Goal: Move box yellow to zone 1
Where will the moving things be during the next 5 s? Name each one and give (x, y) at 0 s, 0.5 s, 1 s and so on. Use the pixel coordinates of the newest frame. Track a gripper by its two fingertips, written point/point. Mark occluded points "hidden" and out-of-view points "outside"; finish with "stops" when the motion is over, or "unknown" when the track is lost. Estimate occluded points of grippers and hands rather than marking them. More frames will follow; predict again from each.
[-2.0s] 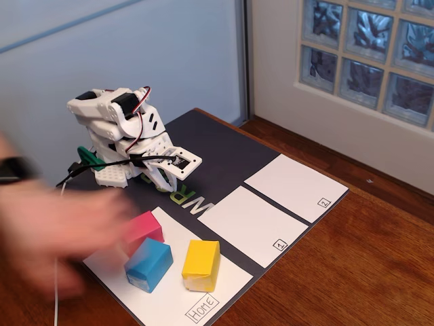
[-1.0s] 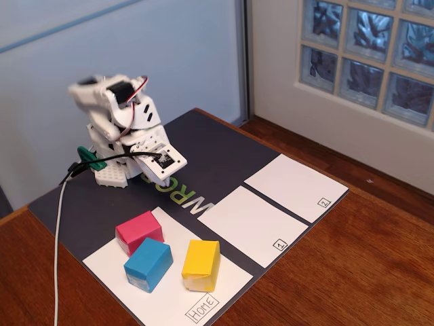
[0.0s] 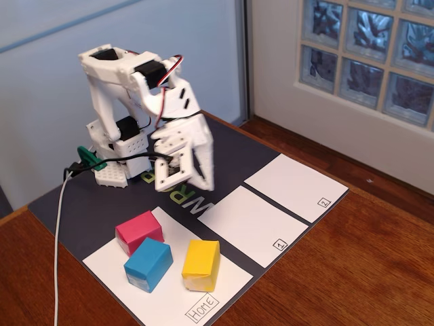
yellow box: (201, 266) (201, 266) (201, 266) (201, 266) (201, 266) (201, 266) (203, 266) (205, 264) (210, 238) (221, 189) (228, 164)
gripper: (210, 191)/(210, 191) (217, 211)/(212, 211) (218, 224)/(196, 225) (218, 239)/(189, 240) (220, 252)/(188, 251) (223, 263)/(184, 261) (225, 265)/(187, 263) (226, 266)/(204, 264) (226, 241)/(201, 247) (233, 182)/(213, 194) (227, 160)/(216, 173)

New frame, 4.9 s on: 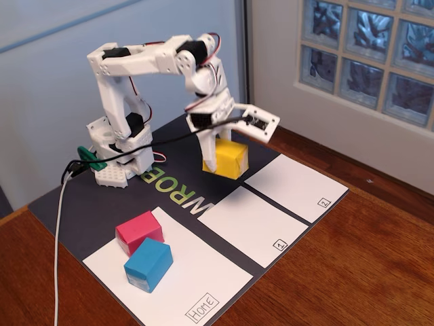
yellow box: (226, 159) (237, 186) (244, 201) (247, 207) (248, 209) stops
gripper: (229, 155)/(218, 169) (242, 180)/(227, 193) (248, 197)/(234, 209) (252, 202)/(239, 214) (252, 204)/(240, 218) (251, 206)/(234, 228) (262, 202)/(242, 228) (279, 176)/(257, 202) (232, 206)/(229, 207) (203, 218)/(203, 218) (197, 171)/(197, 171)

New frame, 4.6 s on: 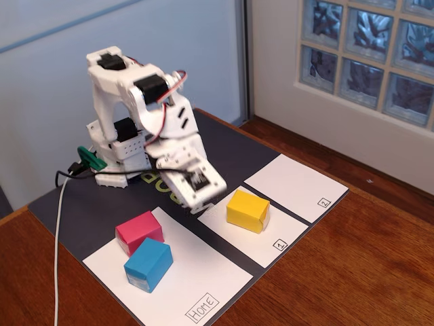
gripper: (200, 210)/(200, 210) (193, 169)/(193, 169) (175, 181)/(175, 181) (166, 184)/(166, 185) (163, 190)/(162, 191) stops

